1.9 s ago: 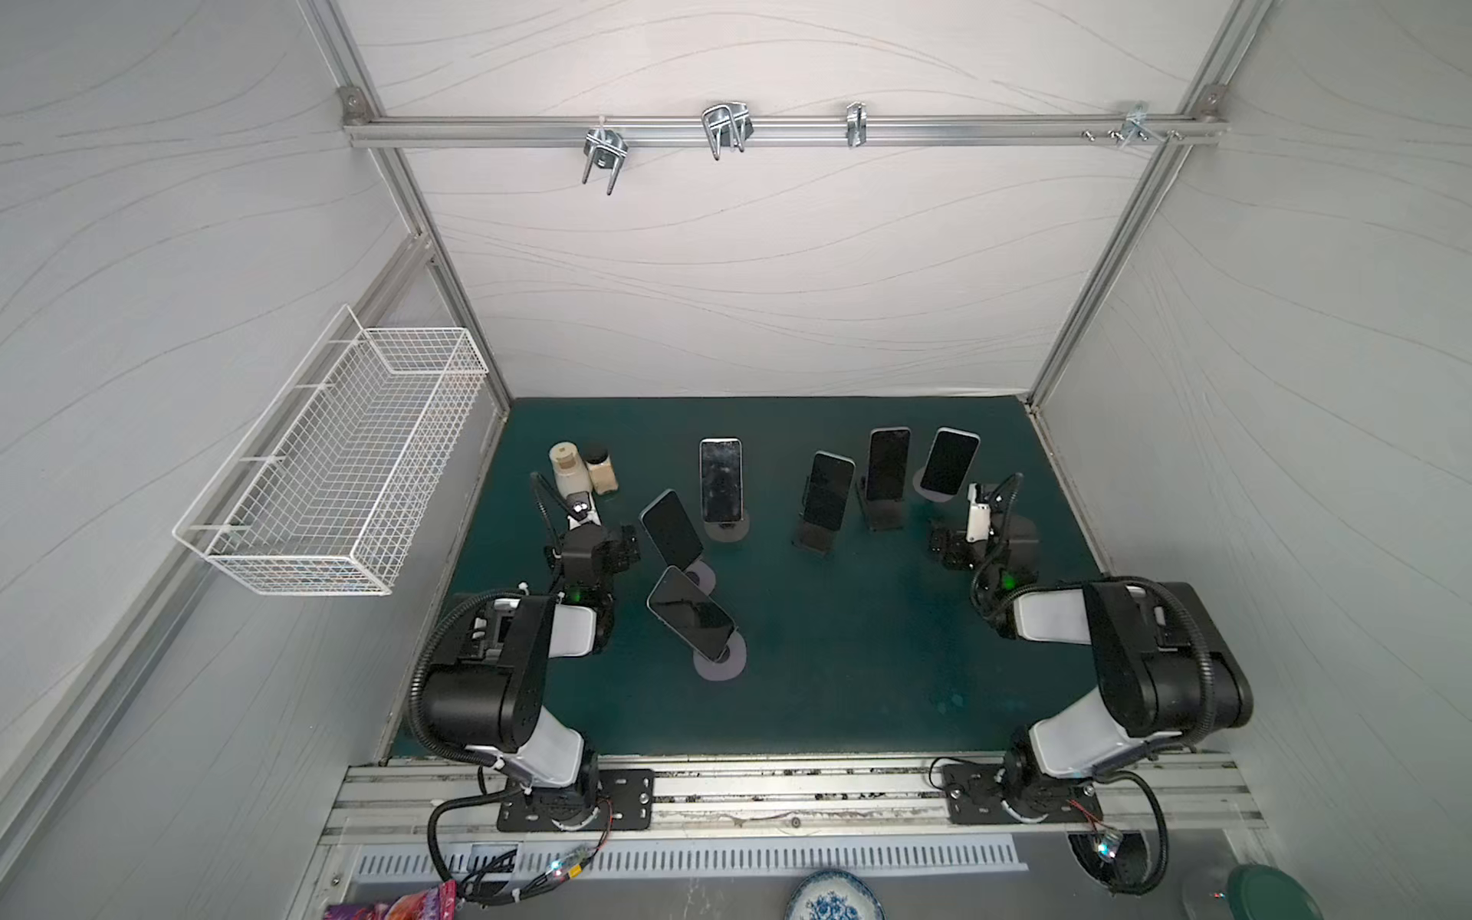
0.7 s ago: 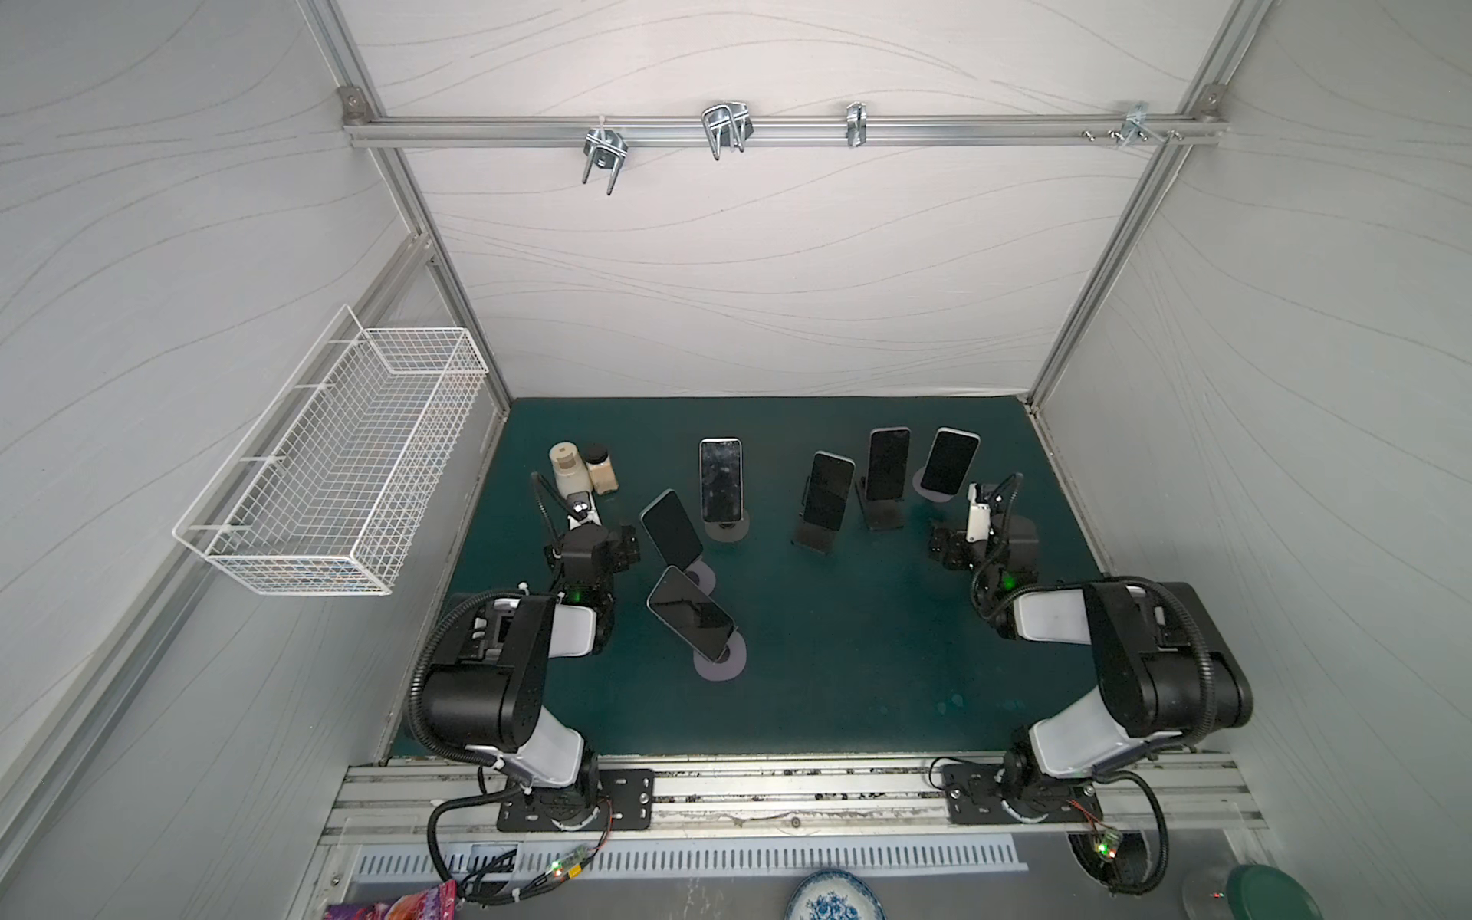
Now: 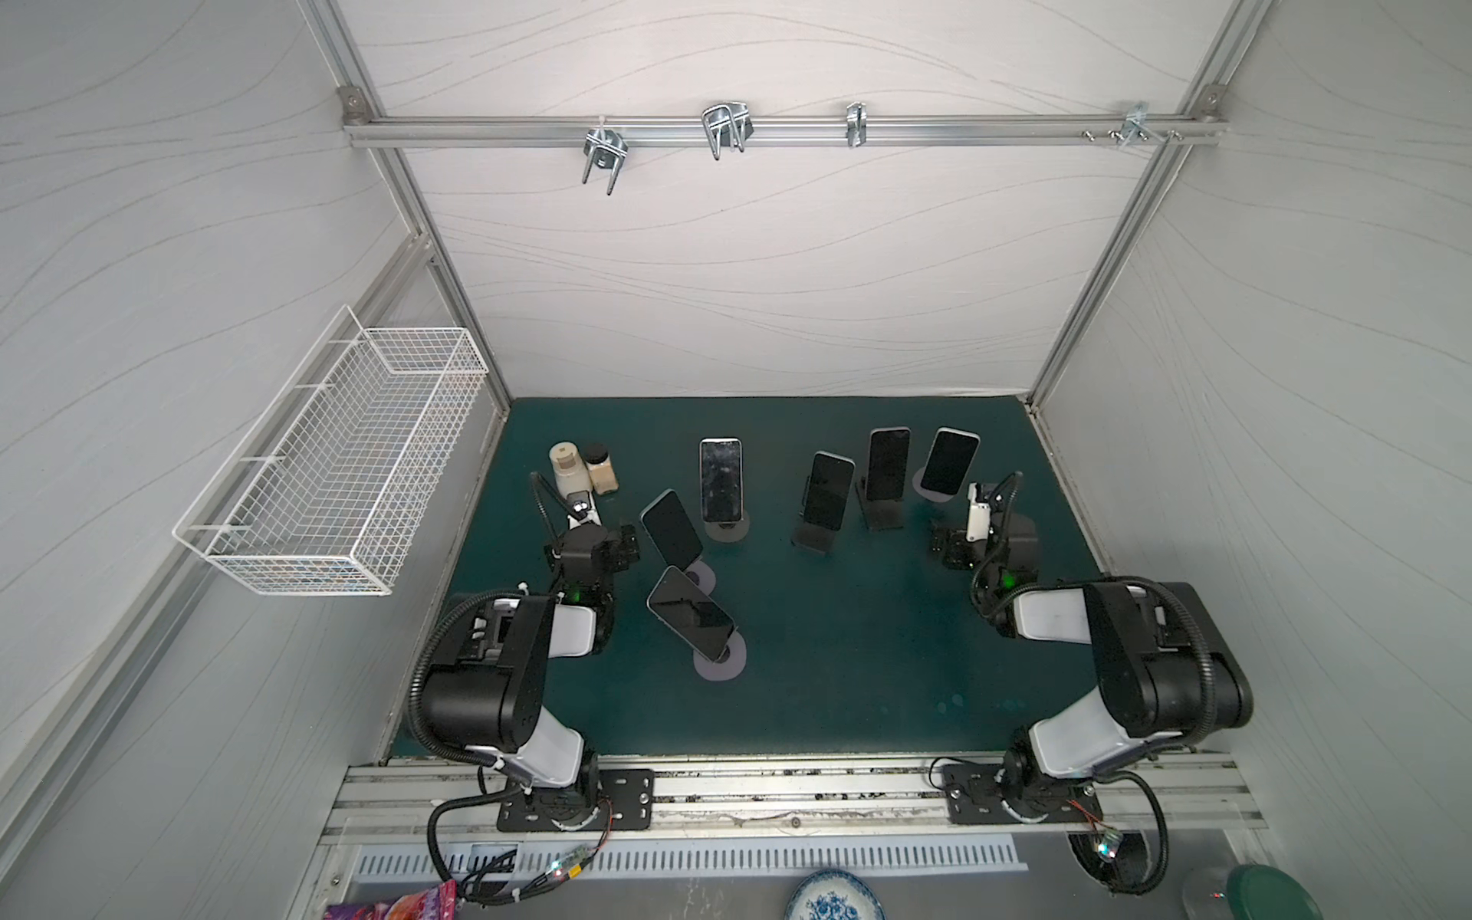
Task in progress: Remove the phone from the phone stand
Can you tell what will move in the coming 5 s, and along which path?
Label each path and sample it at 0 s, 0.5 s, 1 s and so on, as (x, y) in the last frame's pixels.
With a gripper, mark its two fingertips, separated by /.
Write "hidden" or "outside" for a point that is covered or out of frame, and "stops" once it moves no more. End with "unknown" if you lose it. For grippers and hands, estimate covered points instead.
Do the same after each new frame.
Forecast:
left gripper: (584, 529)/(633, 529) (573, 520)/(623, 520) (554, 511)/(607, 508) (534, 490)/(584, 481) (528, 511)/(583, 501) (530, 542)/(583, 532) (548, 596)/(590, 583) (559, 647)/(592, 634) (570, 669)/(600, 662) (577, 674)/(605, 674) (582, 673)/(609, 674)
right gripper: (934, 531)/(975, 520) (943, 520)/(984, 508) (954, 490)/(996, 478) (982, 442)/(998, 426) (962, 436)/(959, 404) (920, 453)/(904, 409) (830, 509)/(838, 465) (753, 568)/(773, 520) (718, 603)/(741, 547) (725, 612)/(747, 554) (709, 631)/(736, 581)

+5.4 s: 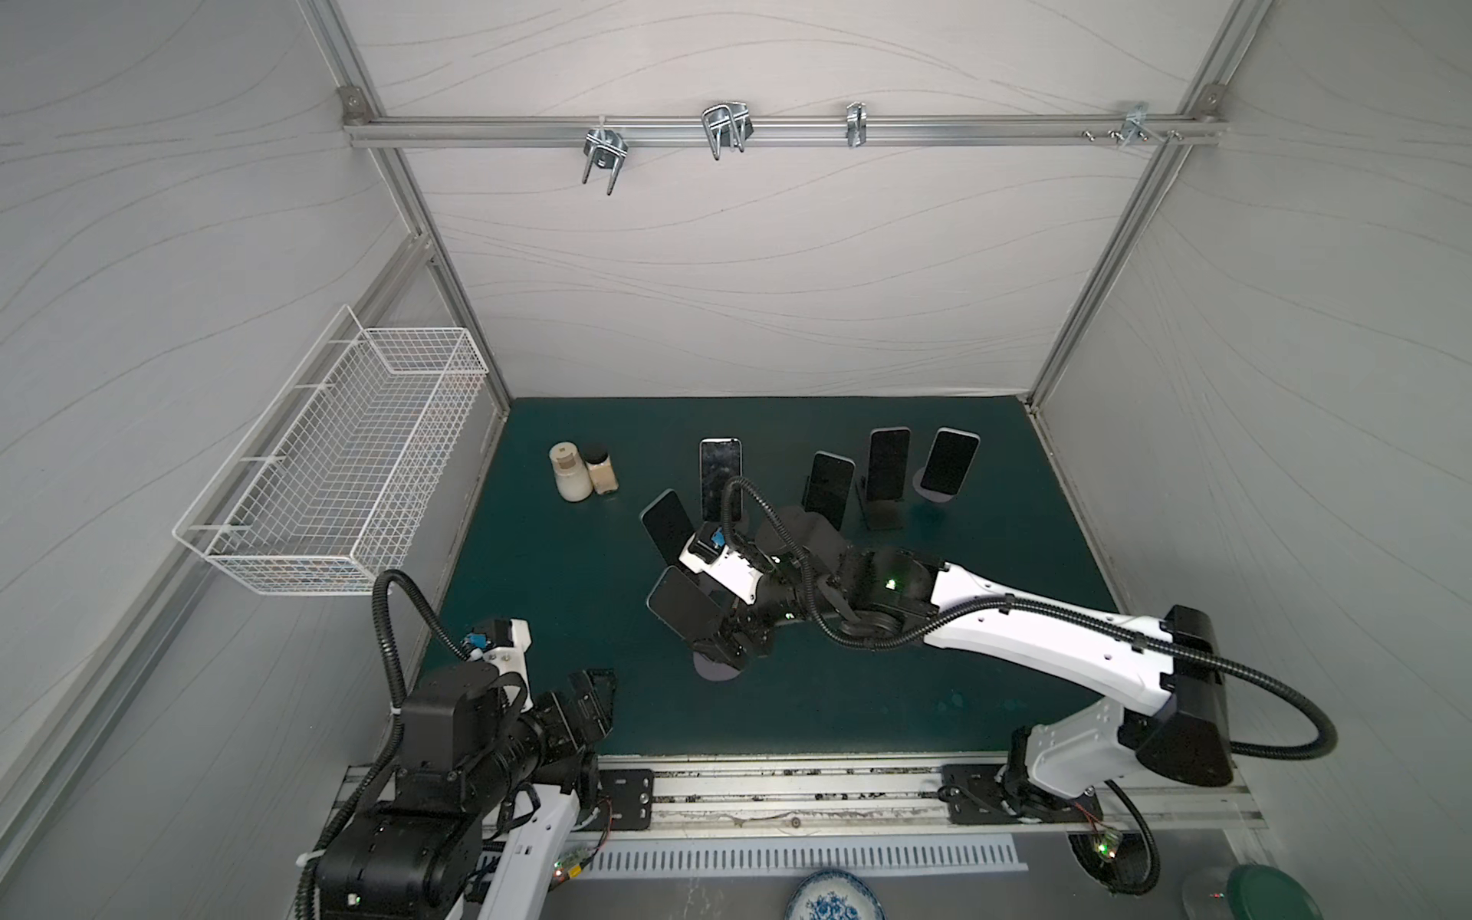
left gripper: (586, 672)/(612, 674) (584, 649)/(610, 649) (586, 645)/(610, 645) (589, 644)/(612, 644) (595, 645)/(617, 645) (603, 649)/(626, 649) stops

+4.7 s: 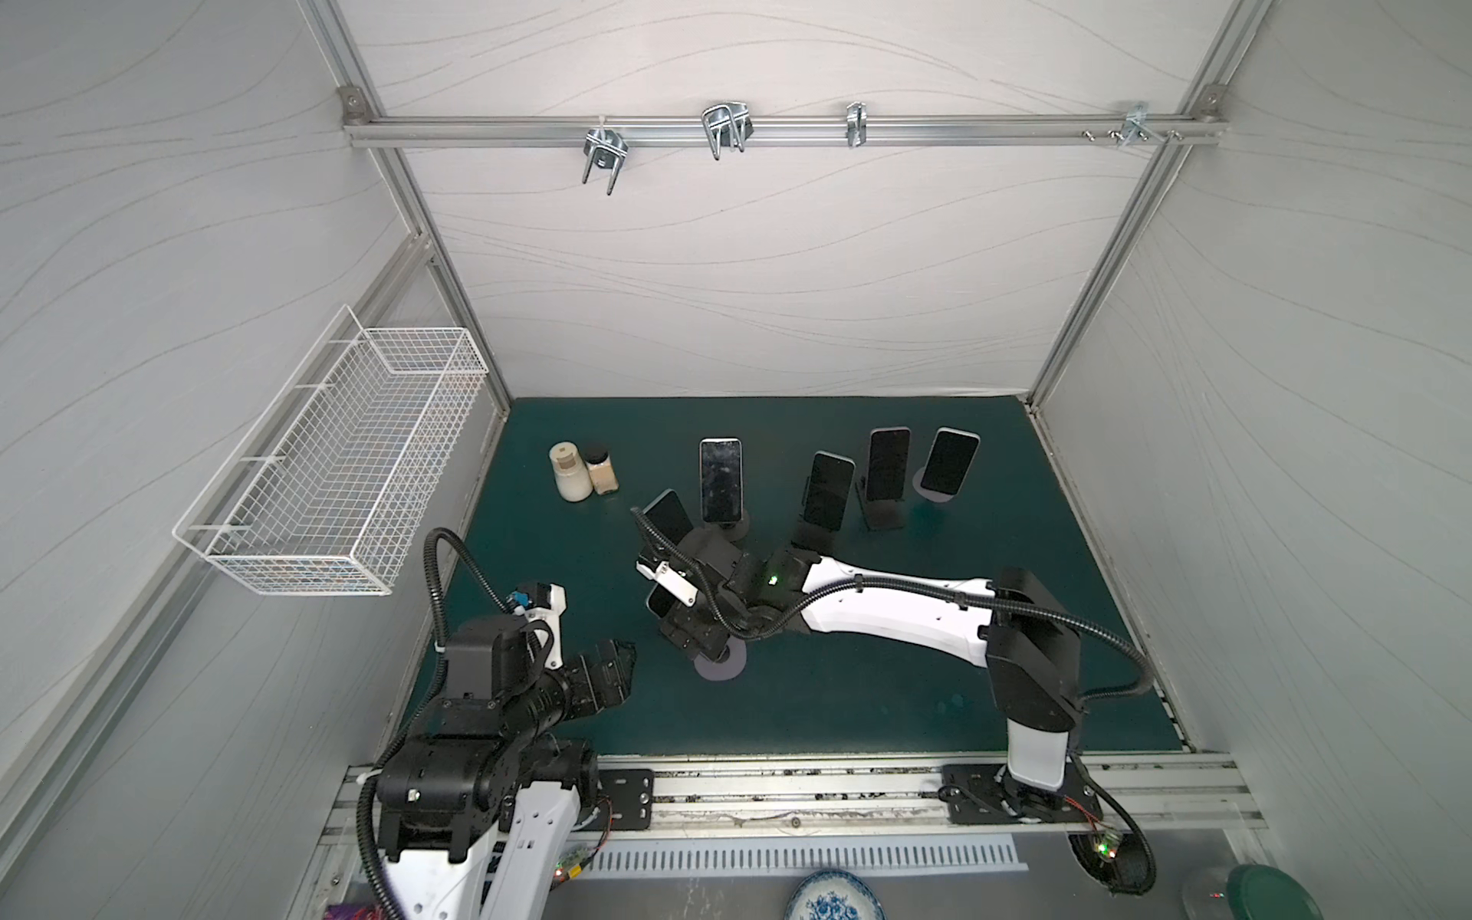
black smartphone: (690, 612) (690, 612) (690, 612) (690, 612) (690, 612) (690, 609) (704, 605) (747, 607) (775, 599) (803, 591) (823, 586)
left gripper: (612, 642)/(635, 644) (610, 642)/(633, 644) (610, 642)/(633, 644) (610, 640)/(633, 644) (610, 639)/(633, 642) (610, 639)/(633, 642) (612, 639)/(635, 644) (614, 632)/(637, 637) (613, 609)/(638, 612) (612, 585)/(639, 586) (614, 568)/(642, 568)
right gripper: (681, 639)/(715, 600) (685, 636)/(713, 604) (687, 633)/(711, 607) (688, 632)/(711, 607) (688, 632)/(711, 607) (688, 630)/(713, 605) (697, 626)/(727, 600) (738, 623)/(770, 600) (764, 613)/(798, 593) (789, 602)/(826, 586) (807, 593)/(846, 582)

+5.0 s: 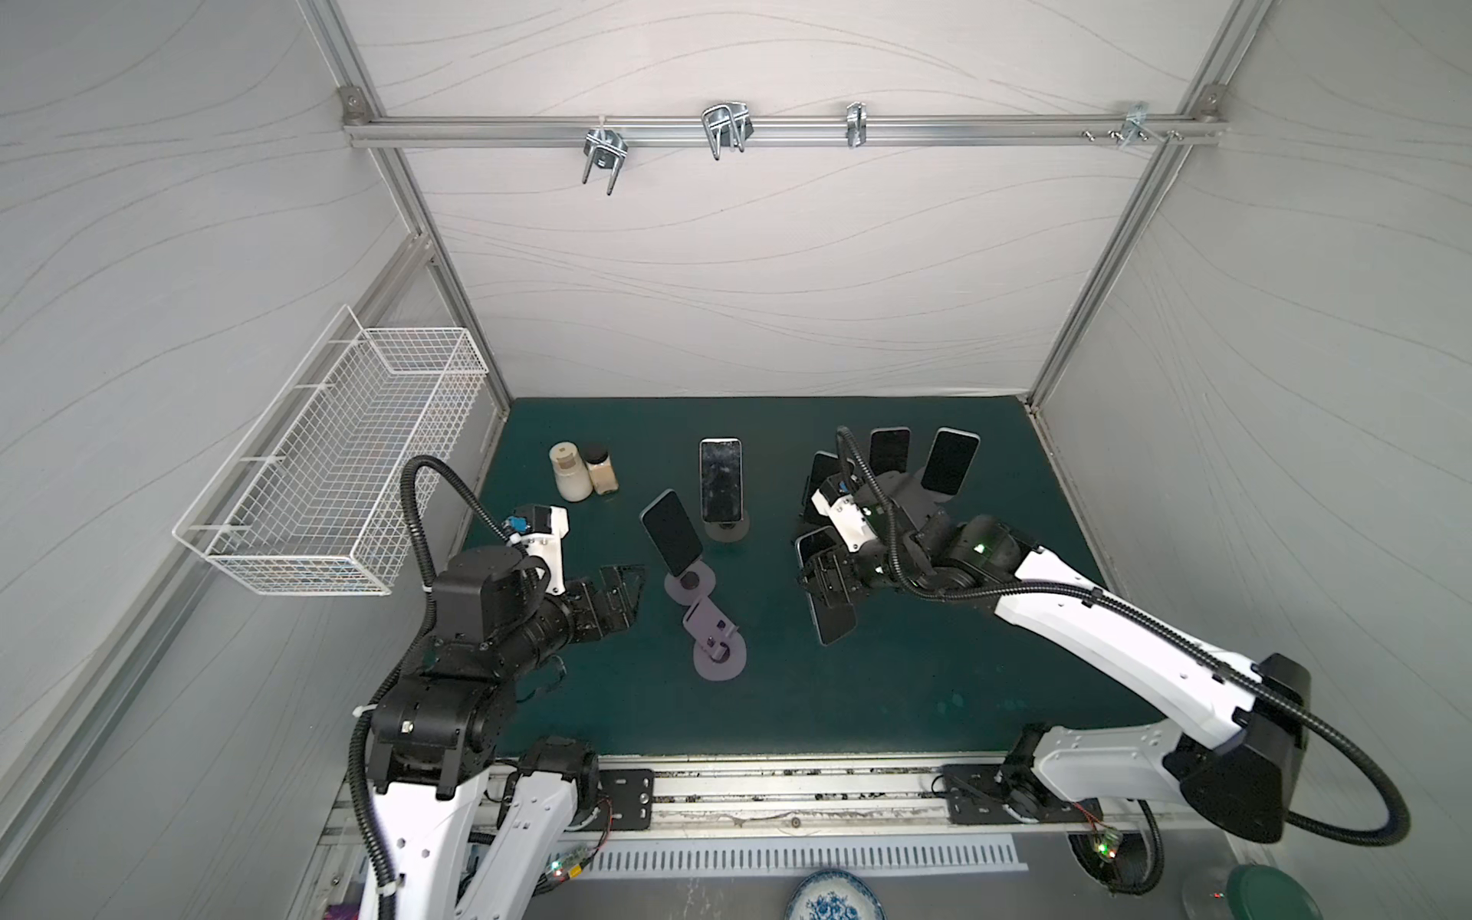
black smartphone: (823, 586) (823, 593) (826, 612) (821, 619) (806, 622) (795, 621) (789, 616) stops
left gripper: (614, 568)/(642, 568) (660, 580)/(676, 591) (697, 575)/(713, 596) (695, 575)/(711, 596) (686, 578)/(702, 594) (682, 581)/(698, 595) (677, 587)/(693, 601) (672, 596)/(686, 609) stops
right gripper: (807, 593)/(846, 582) (803, 591)/(846, 584) (800, 598)/(849, 596) (798, 605)/(846, 605) (783, 608)/(832, 608) (772, 605)/(819, 605) (767, 600)/(812, 600) stops

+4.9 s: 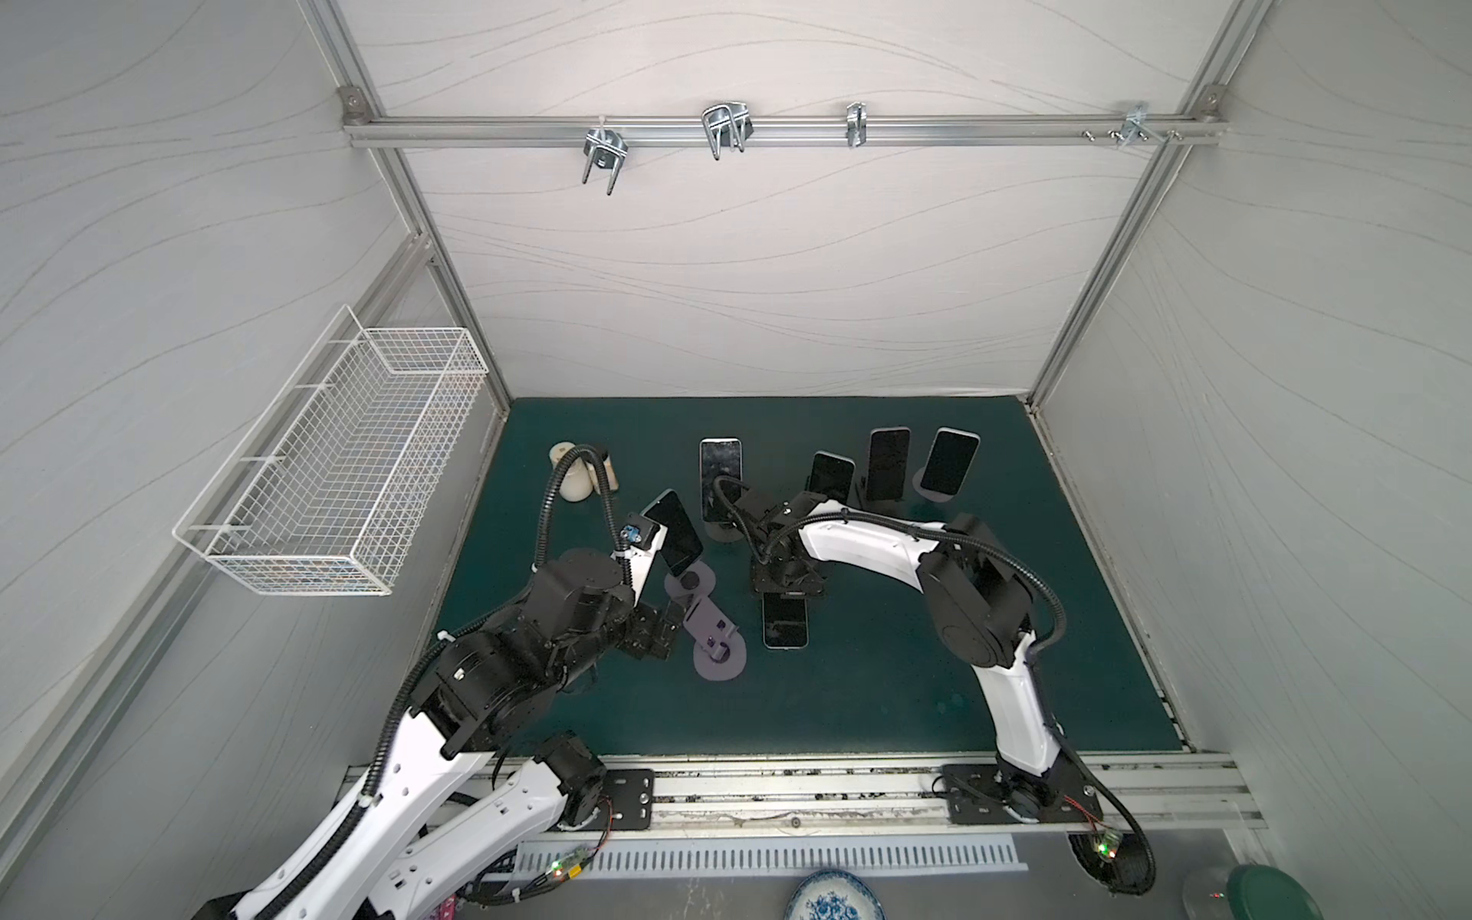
left gripper: (667, 603)/(681, 616) (664, 601)/(678, 614) (661, 599)/(675, 613) (659, 595)/(674, 608) (666, 584)/(686, 592) (680, 570)/(700, 580) (705, 557)/(721, 571) (739, 542)/(751, 561) (768, 532)/(777, 553) (791, 528)/(799, 550) (814, 524)/(821, 547)
right gripper: (759, 593)/(812, 593) (756, 590)/(817, 590) (753, 586)/(822, 586) (752, 580)/(823, 580) (752, 577)/(823, 577) (759, 580)/(815, 570) (788, 586)/(820, 566) (829, 592)/(838, 566) (862, 598)/(856, 567) (883, 604)/(874, 570) (904, 609)/(892, 573)

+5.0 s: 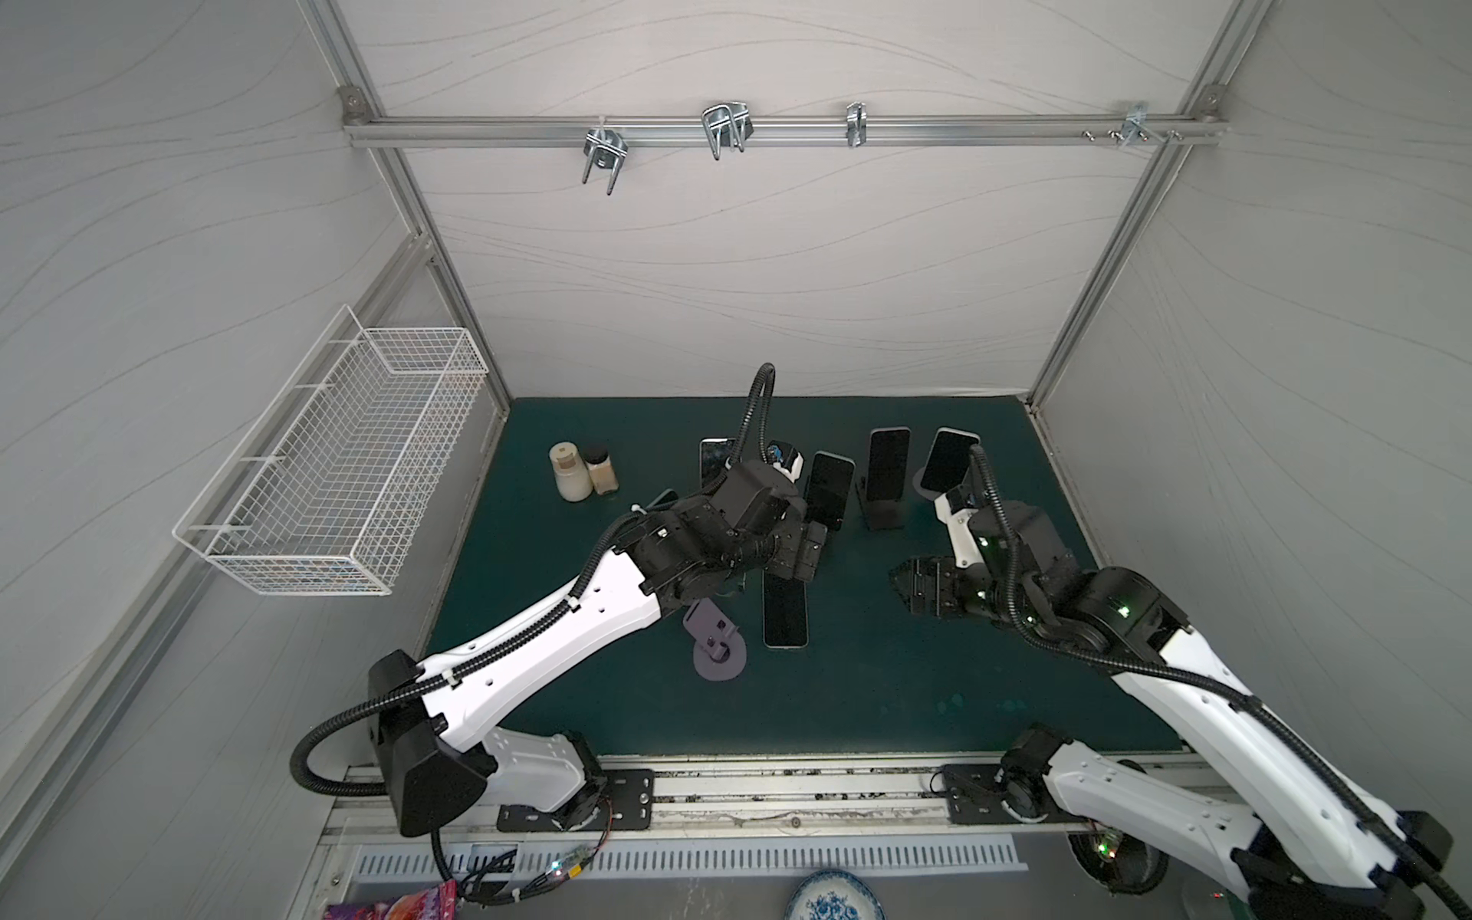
left gripper: (814, 524)/(821, 547) (826, 519)/(832, 542) (837, 514)/(842, 537) (843, 505)/(852, 527) (846, 495)/(861, 515) (849, 485)/(869, 504) (846, 483)/(870, 501) (846, 480)/(874, 498) (842, 479)/(876, 495) (832, 476)/(872, 489) (828, 476)/(870, 488)

